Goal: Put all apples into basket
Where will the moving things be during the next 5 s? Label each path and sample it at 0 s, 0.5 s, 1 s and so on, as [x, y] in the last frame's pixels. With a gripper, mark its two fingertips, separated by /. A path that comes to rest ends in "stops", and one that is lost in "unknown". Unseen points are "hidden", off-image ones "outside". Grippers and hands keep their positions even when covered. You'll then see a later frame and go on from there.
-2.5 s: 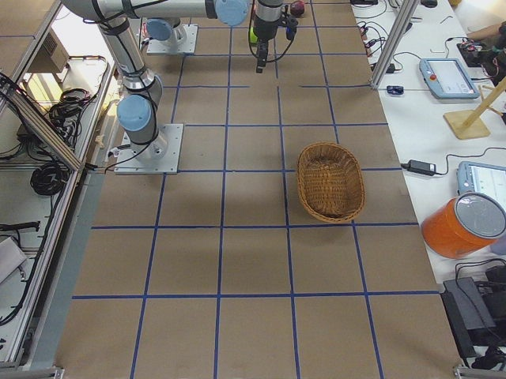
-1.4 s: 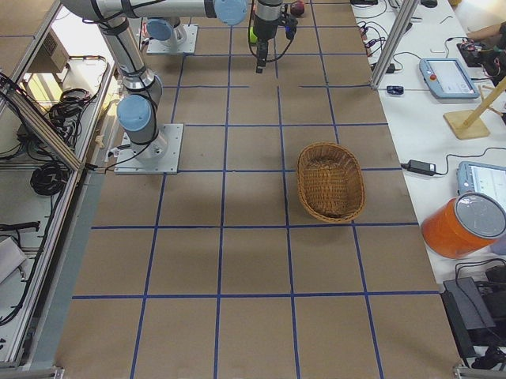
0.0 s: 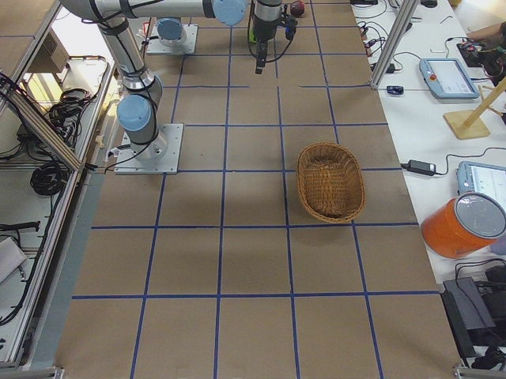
green apple: [255, 35] [262, 50] [268, 66] [274, 80] [275, 81] [275, 81] [275, 81] [275, 81] [277, 81] [289, 81] [307, 99]
red-yellow apple: hidden hidden hidden hidden hidden hidden hidden hidden [259, 12] [269, 9] [278, 22]
robot's left gripper: [255, 30]/[256, 39] [264, 31]/[268, 38] [271, 57]/[278, 64] [274, 71]/[281, 79] [286, 35]/[293, 43] outside/[286, 2] outside [261, 3]/[260, 11] [257, 10]/[256, 18] [267, 7]/[266, 13] [279, 16]/[281, 23]
robot's right gripper: [259, 58]/[258, 73] [259, 58]/[258, 74] [259, 59]/[258, 75] [259, 63]/[258, 78] [265, 72]/[265, 88] [270, 63]/[275, 78] [270, 63]/[279, 76] [272, 69]/[281, 82] [271, 74]/[280, 87] [279, 75]/[287, 86] [309, 87]/[314, 99]

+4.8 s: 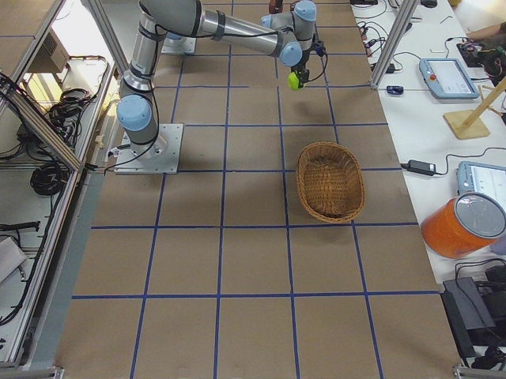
green apple: [296, 81] [322, 123] [328, 157] [330, 189] [332, 206] stops
red-yellow apple: [275, 8] [281, 39] [280, 57] [278, 72] [277, 80] [277, 80] [277, 80] [277, 80] [280, 79] [282, 78] [287, 83]
robot's left gripper: [274, 7]/[275, 13] [281, 36]/[285, 44] [273, 69]/[278, 78] [278, 61]/[286, 71] [293, 23]/[299, 31] outside/[302, 6] outside/[304, 2] [301, 2]/[301, 11] [300, 5]/[299, 13] [302, 6]/[301, 13] [300, 16]/[301, 24]
robot's right gripper: [293, 76]/[300, 87] [322, 115]/[326, 128] [330, 169]/[334, 184] [329, 194]/[333, 210] [330, 191]/[336, 209] [329, 137]/[336, 154] [312, 80]/[316, 97] [291, 65]/[290, 79] [281, 68]/[278, 81] [278, 72]/[275, 84] [289, 70]/[286, 81]

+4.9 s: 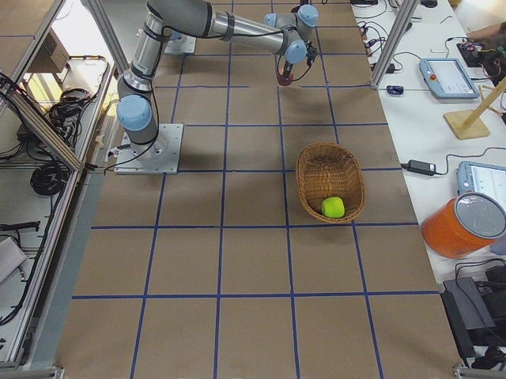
red-yellow apple: [285, 77] [302, 114] [319, 151] [325, 169] [327, 179] [329, 189] stops
dark red apple: hidden hidden [277, 78] [278, 79] [278, 81] [278, 82] [278, 82] [278, 82] [280, 81] [284, 79] [298, 94]
robot's left gripper: [301, 14]/[301, 21] [294, 41]/[298, 49] [279, 71]/[284, 80] [283, 61]/[288, 72] [278, 18]/[280, 29] outside outside stops
robot's right gripper: [286, 70]/[283, 81] [313, 92]/[310, 103] [321, 144]/[322, 157] [326, 175]/[327, 188] [328, 167]/[329, 184] [314, 97]/[319, 112] [286, 69]/[294, 83] [275, 69]/[283, 82] [276, 74]/[284, 87] [282, 77]/[288, 88] [301, 77]/[307, 89]

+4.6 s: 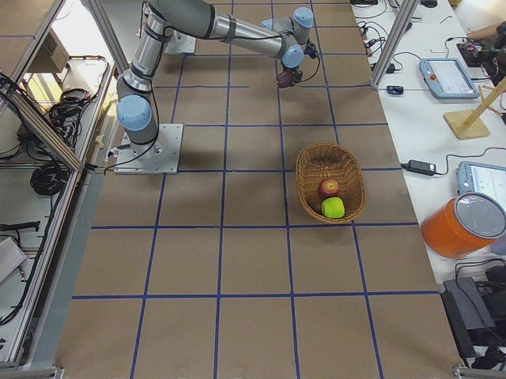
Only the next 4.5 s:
dark red apple: [285, 79] [302, 100] [315, 127] [323, 160] [332, 170] [340, 175] [344, 177] stops
robot's right gripper: [285, 75]/[292, 86] [307, 84]/[312, 97] [318, 129]/[322, 143] [326, 153]/[330, 168] [323, 144]/[327, 161] [308, 90]/[310, 107] [283, 54]/[282, 69] [272, 52]/[271, 67] [271, 58]/[271, 74] [271, 57]/[270, 73]

